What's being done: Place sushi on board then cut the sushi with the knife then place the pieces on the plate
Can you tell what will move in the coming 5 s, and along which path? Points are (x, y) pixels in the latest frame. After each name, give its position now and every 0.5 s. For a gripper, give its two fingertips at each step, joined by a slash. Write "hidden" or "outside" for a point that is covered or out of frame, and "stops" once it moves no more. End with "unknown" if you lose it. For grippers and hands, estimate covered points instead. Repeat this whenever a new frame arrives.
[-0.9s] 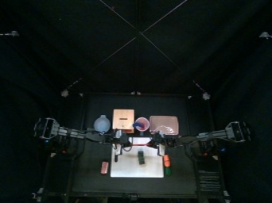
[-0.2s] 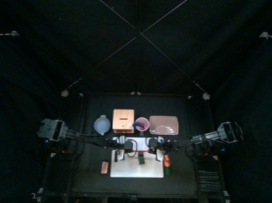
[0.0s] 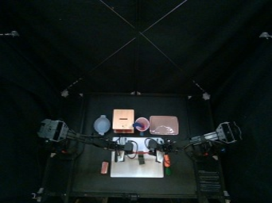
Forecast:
dark green sushi piece: (141, 153) (141, 153) (141, 153) (141, 153) (141, 153) (141, 152) (141, 148) stops

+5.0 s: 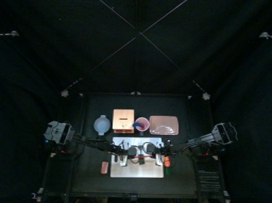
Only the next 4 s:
red knife: (142, 157) (142, 158) (142, 156) (142, 155) (142, 159) (142, 160) (142, 161) (142, 162) (142, 163)
left gripper: (137, 156)/(137, 158) (137, 157)/(137, 159) (137, 155)/(137, 157) (137, 154)/(137, 156) (138, 158)/(138, 160) (138, 159)/(138, 161) (138, 160)/(138, 161) (138, 161)/(138, 163) (137, 162)/(137, 164)
right gripper: (149, 156)/(149, 157) (149, 157)/(149, 159) (149, 155)/(149, 157) (149, 154)/(149, 156) (149, 158)/(149, 159) (150, 159)/(150, 161) (149, 159)/(149, 161) (149, 161)/(149, 163) (149, 162)/(149, 164)

